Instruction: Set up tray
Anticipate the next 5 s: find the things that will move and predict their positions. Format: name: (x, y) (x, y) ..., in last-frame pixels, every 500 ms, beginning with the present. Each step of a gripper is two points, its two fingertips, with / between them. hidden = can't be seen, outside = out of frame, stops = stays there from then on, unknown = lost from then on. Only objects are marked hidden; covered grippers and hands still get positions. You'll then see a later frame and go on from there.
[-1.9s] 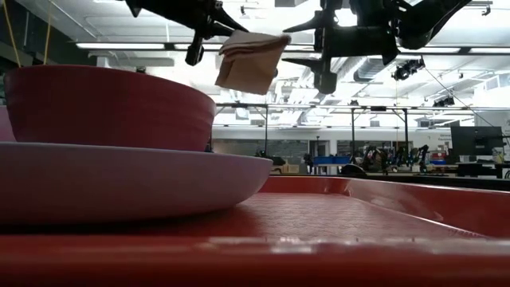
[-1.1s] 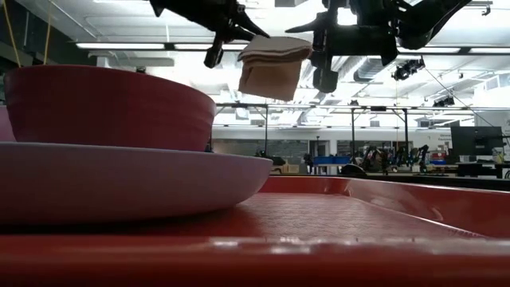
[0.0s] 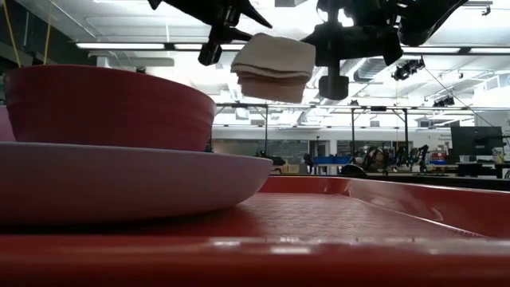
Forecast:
folded beige cloth napkin: (274, 67) (301, 65) (320, 45) (347, 43) (371, 49) (359, 76) (371, 109) (410, 137) (424, 154) (408, 160) (395, 165)
robot's left gripper: (264, 27)/(271, 9) (259, 31)/(268, 10) (253, 35)/(263, 14) (206, 48)/(215, 32) (148, 68)/(157, 61) (144, 69)/(153, 63) (139, 71)/(148, 65) stops
robot's right gripper: (288, 46)/(288, 46) (298, 29)/(298, 29) (310, 2)/(310, 2) outside outside (298, 11)/(298, 11) (305, 32)/(305, 32) (356, 67)/(356, 67) (364, 105)/(364, 105) (349, 136)/(349, 136) (365, 147)/(365, 147)

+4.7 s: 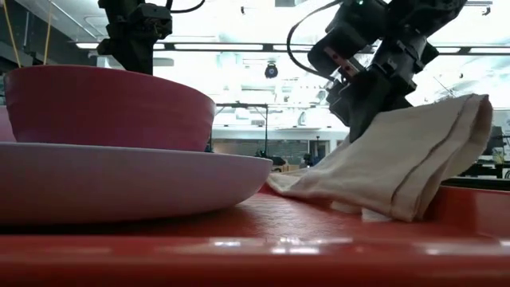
folded beige cloth napkin: (398, 162) (393, 168) (388, 173) (377, 175) (357, 169) (342, 165) (354, 169) (395, 185) (398, 187) (399, 192) (401, 197)
robot's right gripper: (353, 141)/(353, 141) (365, 148)/(365, 148) (346, 152)/(346, 152) (328, 165)/(328, 165) (305, 160)/(305, 160) (276, 128)/(276, 128) (301, 143)/(301, 143) (341, 167)/(341, 167) (330, 152)/(340, 159) (329, 125)/(361, 154) (349, 134)/(378, 162)

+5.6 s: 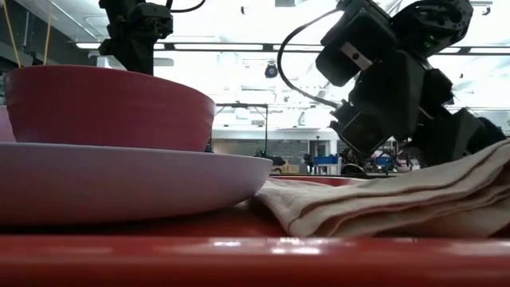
folded beige cloth napkin: (402, 203) (402, 203) (402, 203) (401, 201) (400, 198) (379, 186) (330, 161) (301, 147) (308, 157) (318, 168) (336, 175)
robot's right gripper: (402, 136)/(436, 166) (423, 128)/(463, 157) (445, 171)/(489, 196) (429, 160)/(473, 187) (425, 146)/(450, 162) (419, 158)/(420, 159) (335, 103)/(335, 103) (294, 82)/(294, 82) (317, 87)/(317, 87) (340, 123)/(340, 123) (387, 149)/(387, 149)

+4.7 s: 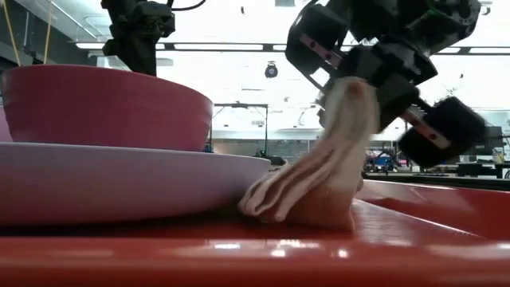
folded beige cloth napkin: (319, 170) (347, 178) (375, 186) (381, 187) (385, 193) stops
robot's right gripper: (335, 123)/(335, 123) (414, 173)/(415, 173) (419, 159)/(420, 159) (400, 140)/(415, 153) (443, 140)/(473, 165) (396, 33)/(406, 70) (379, 25)/(379, 67) (394, 78)/(377, 108) (396, 50)/(363, 83) (425, 91)/(377, 111) (438, 137)/(390, 148)

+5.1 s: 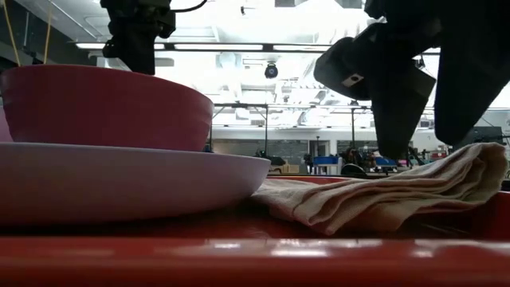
folded beige cloth napkin: (386, 195) (385, 199) (371, 208) (357, 205) (365, 207) (367, 207) (354, 192) (366, 186) (345, 163) (375, 180) (399, 193)
robot's right gripper: (444, 142)/(397, 152) (459, 184)/(408, 188) (427, 226)/(385, 223) (399, 245)/(378, 241) (397, 248)/(394, 248) (377, 242)/(377, 242) (350, 184)/(350, 184) (375, 180)/(375, 180) (347, 117)/(347, 117) (382, 122)/(382, 122) (405, 162)/(405, 162)

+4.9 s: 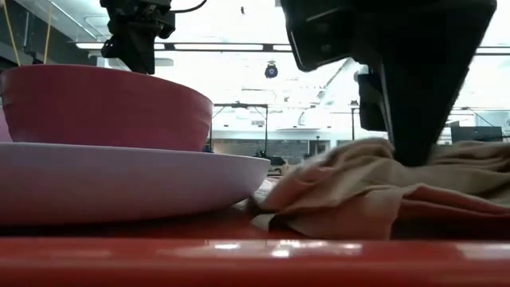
folded beige cloth napkin: (398, 194) (402, 190) (402, 196) (402, 199) (400, 201) (397, 202) (394, 203) (383, 205) (371, 208) stops
robot's right gripper: (409, 165)/(409, 165) (407, 156)/(406, 158) (414, 125)/(386, 167) outside/(431, 148) outside/(486, 89) outside/(472, 173) outside/(410, 204) (415, 153)/(363, 203) (394, 116)/(348, 187) (420, 97)/(373, 153) (348, 187)/(336, 194)

